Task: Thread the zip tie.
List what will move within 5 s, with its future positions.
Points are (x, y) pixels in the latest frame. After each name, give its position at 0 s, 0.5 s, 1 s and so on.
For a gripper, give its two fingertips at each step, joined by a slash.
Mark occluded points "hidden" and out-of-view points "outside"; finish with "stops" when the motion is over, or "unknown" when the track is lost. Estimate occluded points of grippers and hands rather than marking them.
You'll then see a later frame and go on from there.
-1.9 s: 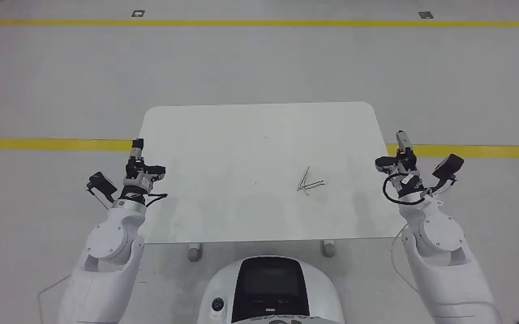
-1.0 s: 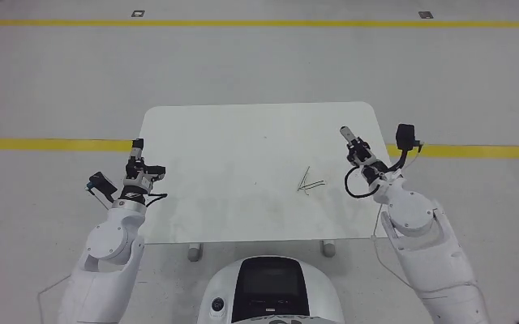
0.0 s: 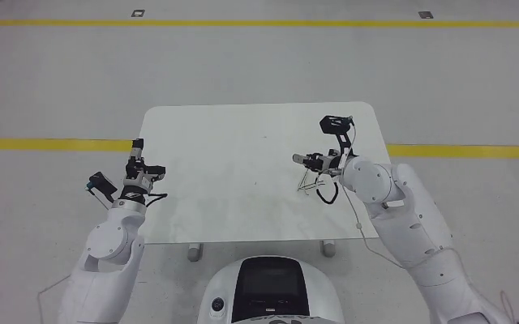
robot's right gripper: (291, 157)/(329, 158) (291, 157)/(329, 158) (291, 157)/(329, 158) (291, 157)/(329, 158) (283, 162)/(322, 163) (286, 167)/(325, 167) (288, 176)/(329, 172) (288, 180)/(328, 175) (286, 178)/(325, 175) (285, 175)/(324, 174) (300, 178)/(326, 177)

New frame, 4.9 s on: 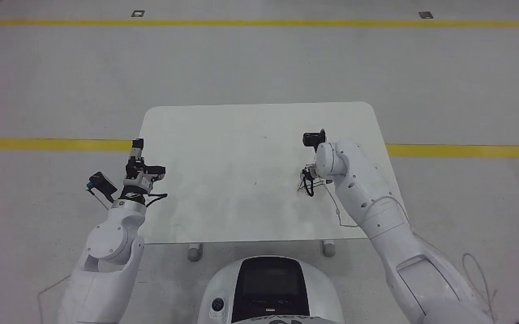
robot's right gripper: (297, 176)/(329, 176) (301, 180)/(322, 179) (304, 182)/(319, 181) (304, 183)/(316, 183) (304, 182)/(318, 182) (311, 182)/(312, 182) (312, 183)/(316, 183) (308, 187)/(319, 187) (309, 187)/(316, 187) (312, 185)/(313, 185) (316, 184)/(316, 184)

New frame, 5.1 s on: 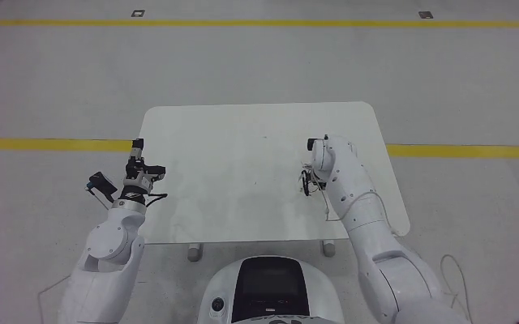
black zip tie: (315, 180) (319, 178) (322, 177) (320, 176) (319, 176) (313, 173) (296, 171) (278, 169) (270, 164) (261, 158) (256, 152)
robot's right gripper: (317, 183)/(317, 183) (316, 181)/(317, 181) (318, 179)/(319, 179) (319, 179)/(319, 180) (319, 180)/(319, 180) (308, 175)/(309, 175) (296, 171)/(296, 171) (271, 167)/(271, 167) (269, 162)/(269, 162) (261, 156)/(262, 157) (254, 151)/(254, 152)

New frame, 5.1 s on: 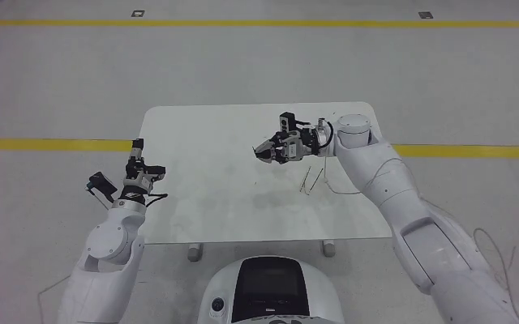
black zip tie: (255, 151) (253, 128) (252, 124) (253, 124) (254, 124) (252, 122) (246, 123) (236, 126) (230, 128) (228, 130) (226, 131)
robot's left gripper: (157, 168)/(138, 140) (157, 168)/(138, 140) (157, 168)/(138, 140) (157, 168)/(138, 140) (157, 168)/(138, 140) (157, 136)/(164, 125) (178, 127)/(191, 122) (190, 131)/(199, 125) (204, 133)/(199, 121) (210, 133)/(200, 121) (210, 134)/(196, 122)
robot's right gripper: (254, 151)/(254, 152) (252, 127)/(252, 127) (253, 123)/(253, 123) (253, 123)/(253, 124) (254, 122)/(254, 123) (251, 120)/(250, 120) (241, 121)/(240, 122) (234, 125)/(234, 125) (228, 127)/(228, 128) stops

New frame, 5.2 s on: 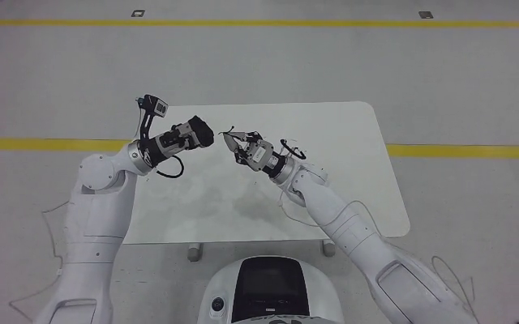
black zip tie: (225, 131) (224, 132) (223, 132) (222, 133) (222, 134) (221, 134) (221, 135) (221, 136) (223, 133) (221, 127) (216, 122)
robot's left gripper: (212, 133)/(199, 121) (216, 135)/(204, 125) (217, 134)/(211, 128) (215, 133)/(210, 128) (216, 134)/(211, 128) (216, 136)/(212, 132) (216, 137)/(213, 135) (216, 138)/(215, 137) (216, 137)/(216, 137) (213, 133)/(213, 133) (208, 129)/(208, 129)
robot's right gripper: (224, 131)/(224, 131) (222, 133)/(221, 133) (223, 131)/(223, 131) (222, 133)/(221, 133) (221, 134)/(221, 135) (223, 133)/(222, 133) (223, 133)/(223, 133) (223, 134)/(223, 134) (223, 134)/(223, 134) (242, 114)/(217, 151) (260, 100)/(227, 145)

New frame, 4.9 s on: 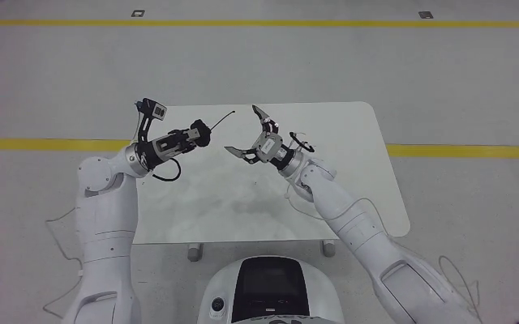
black zip tie: (218, 122) (211, 122) (211, 126) (212, 130) (213, 135) (214, 142) (215, 148) (216, 152) (217, 154) stops
robot's left gripper: (209, 129)/(209, 129) (203, 129)/(203, 129) (200, 123)/(200, 123) (200, 132)/(200, 132) (205, 141)/(204, 141) (200, 143)/(200, 143) (204, 149)/(204, 149) (207, 156)/(207, 156) stops
robot's right gripper: (257, 103)/(224, 149) (266, 99)/(231, 143) (267, 99)/(233, 142) (253, 112)/(240, 152) (245, 124)/(241, 159) (243, 119)/(243, 156) (244, 119)/(242, 157) (244, 115)/(241, 158) (240, 123)/(238, 162) (242, 131)/(238, 162) (235, 147)/(235, 151)

